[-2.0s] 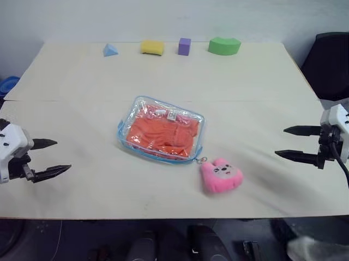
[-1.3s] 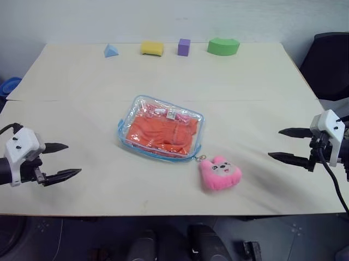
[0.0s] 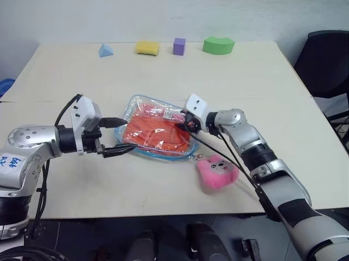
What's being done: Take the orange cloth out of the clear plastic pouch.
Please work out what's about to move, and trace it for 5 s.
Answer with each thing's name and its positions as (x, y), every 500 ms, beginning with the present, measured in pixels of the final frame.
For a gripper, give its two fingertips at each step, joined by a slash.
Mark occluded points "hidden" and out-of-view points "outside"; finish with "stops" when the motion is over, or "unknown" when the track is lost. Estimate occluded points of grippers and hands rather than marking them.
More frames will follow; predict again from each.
clear plastic pouch with blue trim: (159, 128) (161, 128) (164, 127) (163, 127) (168, 127) (165, 128) (166, 128) (166, 129) (165, 130) stops
orange cloth: (159, 131) (161, 130) (164, 128) (163, 128) (168, 128) (166, 130) (166, 130) (166, 131) (166, 132) stops
slim pink item in clear wrapper: (164, 113) (185, 119) (273, 138) (282, 145) (286, 147) stops
left gripper: (128, 122)/(138, 145) (140, 119)/(149, 143) (166, 116)/(171, 143) (145, 124)/(149, 149) (134, 129)/(134, 145) (134, 147)/(133, 149) (134, 145)/(134, 150) (128, 133)/(129, 149) (128, 137)/(129, 152) (127, 142)/(130, 155) (130, 143)/(133, 156)
right gripper: (181, 111)/(175, 125) (206, 120)/(205, 123) (295, 143)/(290, 147) (302, 136)/(283, 153) (244, 138)/(241, 168) (236, 146)/(234, 176) (242, 156)/(237, 183) (240, 153)/(235, 180) (238, 157)/(232, 182) (235, 160)/(228, 183) (230, 165)/(223, 183)

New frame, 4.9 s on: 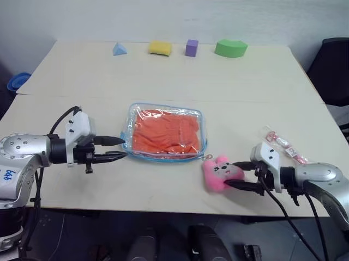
clear plastic pouch with blue trim: (164, 133) (164, 133) (164, 133) (164, 133) (164, 133) (163, 133) (162, 132) (168, 124) (172, 120) stops
orange cloth: (165, 134) (165, 134) (165, 134) (165, 134) (165, 134) (164, 133) (163, 132) (170, 125) (174, 120) stops
pink plush keychain: (222, 175) (216, 180) (209, 185) (207, 188) (208, 187) (208, 187) (192, 182) (202, 167) (209, 162) (203, 175) (205, 174)
left gripper: (125, 141)/(129, 154) (148, 152)/(150, 164) (171, 162)/(171, 175) (188, 170)/(188, 183) (199, 177)/(199, 190) (201, 184)/(202, 190) (181, 179)/(182, 184) (157, 178)/(157, 181) (154, 172)/(154, 174) (185, 164)/(185, 166) (198, 169)/(198, 175)
right gripper: (232, 164)/(224, 182) (225, 169)/(219, 188) (217, 174)/(214, 195) (215, 170)/(214, 191) (213, 145)/(214, 165) (198, 143)/(201, 161) (195, 147)/(197, 154) (202, 140)/(203, 143) (203, 135)/(204, 143) (199, 128)/(201, 154) (205, 124)/(206, 149)

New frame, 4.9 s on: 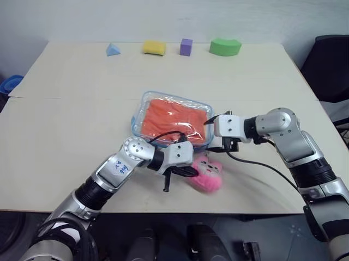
clear plastic pouch with blue trim: (173, 121) (173, 121) (173, 121) (172, 122) (172, 121) (172, 121) (179, 121) (179, 132) (177, 136) (178, 136) (182, 136)
orange cloth: (174, 122) (174, 122) (174, 122) (173, 122) (173, 121) (173, 121) (179, 120) (179, 131) (177, 136) (178, 137) (181, 136)
pink plush keychain: (205, 175) (205, 173) (203, 173) (194, 170) (187, 167) (172, 164) (141, 159) (110, 165) (103, 170) (104, 166) (106, 164)
left gripper: (198, 173)/(198, 175) (197, 155)/(195, 176) (201, 156)/(199, 180) (194, 166)/(193, 176) (185, 168)/(186, 171) (168, 159)/(170, 168) (137, 155)/(139, 162) (106, 160)/(109, 167) (92, 164)/(102, 179) (127, 143)/(130, 166) (151, 134)/(148, 153)
right gripper: (203, 124)/(204, 149) (209, 122)/(211, 147) (213, 121)/(215, 146) (210, 127)/(212, 146) (206, 136)/(208, 139) (206, 136)/(208, 139) (213, 136)/(215, 138) (217, 143)/(219, 146) (225, 143)/(223, 163) (225, 150)/(223, 179) (226, 156)/(222, 185)

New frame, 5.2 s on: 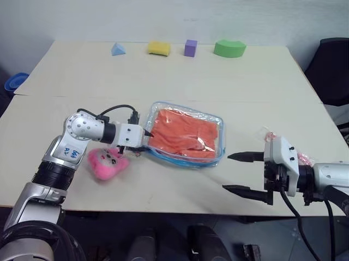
clear plastic pouch with blue trim: (184, 135) (197, 134) (197, 135) (199, 135) (200, 134) (199, 133) (201, 132) (196, 128) (185, 130) (174, 133) (170, 135)
orange cloth: (183, 135) (196, 135) (196, 136) (197, 136) (197, 135) (196, 133) (198, 134) (206, 161) (228, 167) (242, 155) (229, 156)
pink plush keychain: (107, 163) (138, 156) (140, 157) (140, 157) (140, 156) (143, 156) (147, 153) (150, 150) (142, 155) (136, 162) (135, 166)
left gripper: (154, 136)/(151, 150) (172, 134)/(174, 137) (173, 138)/(174, 141) (177, 139)/(178, 142) (180, 137)/(182, 140) (181, 136)/(183, 140) (184, 123)/(185, 126) (169, 129)/(170, 131) (156, 137)/(157, 139) (147, 148)/(147, 151) (143, 154)/(144, 158)
right gripper: (227, 157)/(222, 186) (218, 154)/(208, 181) (208, 151)/(201, 166) (207, 150)/(200, 161) (203, 145)/(196, 157) (194, 142)/(191, 148) (197, 145)/(196, 147) (209, 171)/(209, 173) (235, 177)/(234, 179) (250, 165)/(249, 168) (239, 167)/(239, 170)

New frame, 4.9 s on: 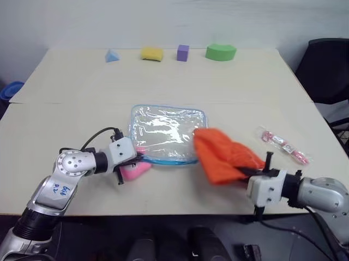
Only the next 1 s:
orange cloth: (226, 157) (242, 154) (258, 152)
slim pink item in clear wrapper: (284, 146) (291, 146) (299, 145)
right gripper: (236, 167)/(236, 170) (249, 167)/(249, 170) (263, 167)/(263, 170)

